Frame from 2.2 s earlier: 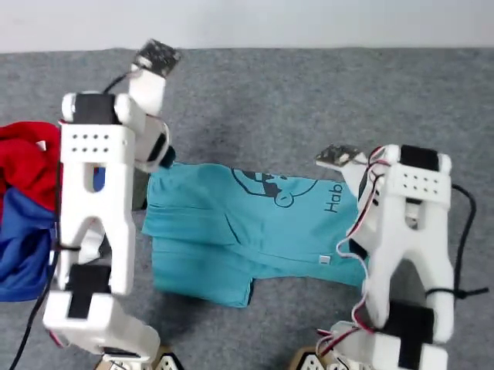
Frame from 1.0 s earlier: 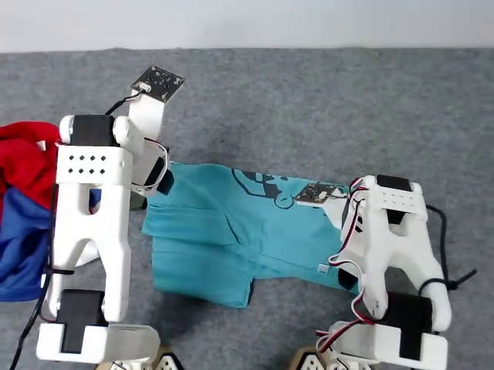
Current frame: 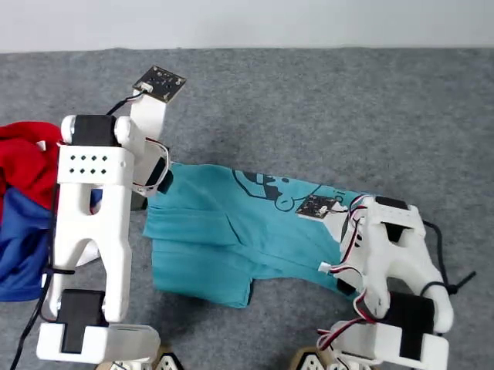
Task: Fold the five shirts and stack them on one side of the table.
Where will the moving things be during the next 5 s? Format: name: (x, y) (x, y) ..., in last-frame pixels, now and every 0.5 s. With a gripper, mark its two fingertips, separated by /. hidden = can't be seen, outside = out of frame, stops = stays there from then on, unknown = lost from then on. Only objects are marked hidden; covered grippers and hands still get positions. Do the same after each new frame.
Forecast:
teal printed T-shirt: (256, 234) (259, 232) (259, 232) (259, 232) (259, 232) (260, 232) (259, 220) (250, 177) (242, 131) (251, 140) (258, 176)
left gripper: (147, 206)/(154, 202) (160, 223)/(167, 227) (161, 223)/(175, 231) (157, 220)/(176, 230) (152, 225)/(169, 233) (163, 224)/(171, 227) (151, 168)/(157, 168) (94, 82)/(103, 82) (30, 11)/(40, 12) (2, 21)/(11, 21) (62, 25)/(73, 26)
right gripper: (349, 294)/(357, 294) (372, 269)/(379, 270) (372, 269)/(379, 270) (372, 269)/(379, 270) (372, 269)/(379, 270) (375, 265)/(382, 266) (396, 228)/(403, 230) (436, 154)/(444, 155) (473, 85)/(483, 87) (479, 97)/(488, 98) (449, 110)/(458, 111)

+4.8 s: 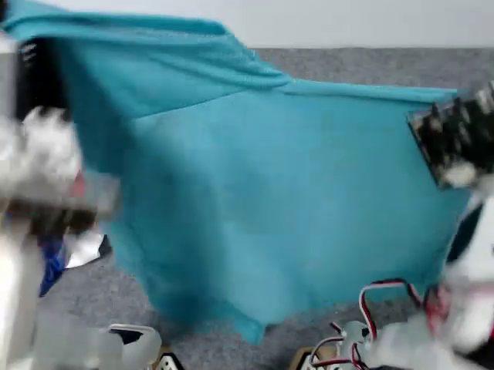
teal printed T-shirt: (251, 170) (268, 186) (276, 160) (277, 184) (276, 200) (279, 210) (279, 213) stops
left gripper: (9, 27)/(22, 28) (141, 22)/(150, 23) (168, 19)/(176, 22) (165, 83)/(172, 85) (169, 124)/(176, 126) (168, 189)/(175, 191) (169, 227)/(176, 228) (167, 244)/(178, 245) (123, 242)/(136, 242) (69, 236)/(83, 235) (22, 233)/(36, 232)
right gripper: (465, 104)/(475, 106) (425, 119)/(433, 119) (423, 75)/(431, 75) (409, 118)/(416, 119) (394, 166)/(401, 167) (395, 196)/(402, 197) (402, 208)/(409, 209) (406, 215)/(417, 217) (362, 219)/(376, 219) (307, 223)/(321, 220) (260, 232)/(274, 226)

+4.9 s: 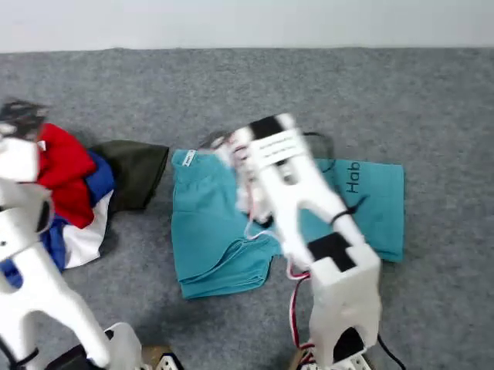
teal printed T-shirt: (279, 214) (279, 214) (279, 214) (279, 214) (277, 217) (277, 216) (282, 209) (285, 205) stops
left gripper: (25, 231)/(40, 230) (7, 242)/(18, 240) (0, 249)/(8, 248) (0, 251)/(7, 250) (0, 253)/(9, 251) (0, 254)/(11, 253) (0, 254)/(11, 253) (0, 254)/(11, 253) (3, 257)/(18, 255) stops
right gripper: (263, 227)/(278, 220) (246, 255)/(259, 247) (238, 271)/(250, 262) (217, 290)/(231, 278) (207, 290)/(216, 284) (207, 277)/(214, 272) (218, 227)/(224, 222) (230, 195)/(236, 191) (218, 193)/(228, 188) (232, 199)/(244, 193) (300, 193)/(314, 190)

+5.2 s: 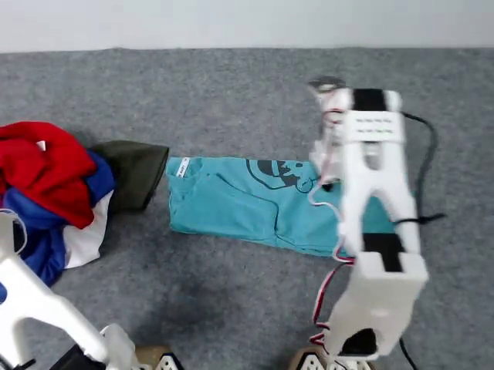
teal printed T-shirt: (285, 205) (285, 205) (285, 205) (285, 205) (285, 206) (285, 207) (285, 207) (286, 207) (288, 207) (288, 207) (295, 209)
left gripper: (3, 256)/(18, 254) (28, 249)/(43, 248) (68, 257)/(83, 255) (104, 272)/(120, 270) (113, 274)/(129, 273) (120, 275)/(137, 274) (121, 274)/(138, 270) (122, 274)/(138, 269) (124, 275)/(140, 270) (129, 277)/(146, 274) (134, 278)/(151, 276)
right gripper: (327, 191)/(343, 189) (364, 217)/(382, 217) (371, 220)/(388, 221) (371, 222)/(389, 223) (371, 225)/(389, 227) (372, 228)/(390, 230) (378, 225)/(396, 229) (380, 225)/(393, 228) (384, 224)/(391, 227) (385, 224)/(392, 227) (395, 225)/(401, 228)

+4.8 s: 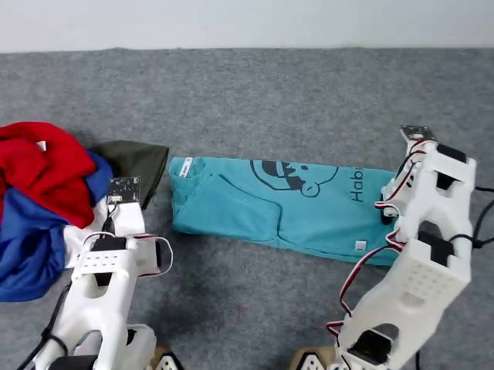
teal printed T-shirt: (288, 207) (306, 212) (325, 216) (343, 220) (316, 211) (294, 205) (285, 203) stops
right gripper: (387, 224)/(393, 227) (408, 226)/(414, 230) (429, 229)/(435, 233) (450, 232)/(455, 236) (391, 192)/(398, 194) (312, 181)/(320, 180) (262, 181)/(270, 179) (272, 189)/(284, 185) (274, 201)/(289, 195) (274, 200)/(290, 194) (270, 202)/(285, 196)

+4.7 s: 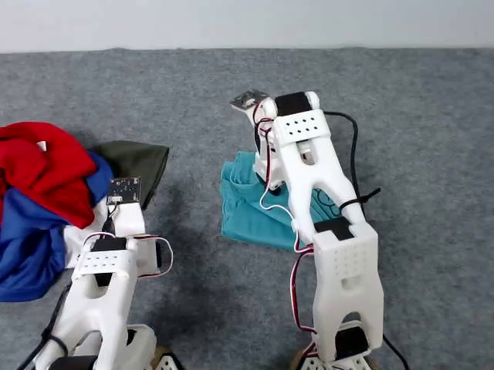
right gripper: (276, 195)/(291, 190) (266, 207)/(282, 201) (257, 219)/(272, 212) (249, 230)/(264, 222) (246, 239)/(259, 231) (243, 248)/(254, 240) (238, 252)/(249, 244) (231, 251)/(244, 242) (253, 205)/(267, 199) (267, 200)/(282, 194) (271, 207)/(285, 200)

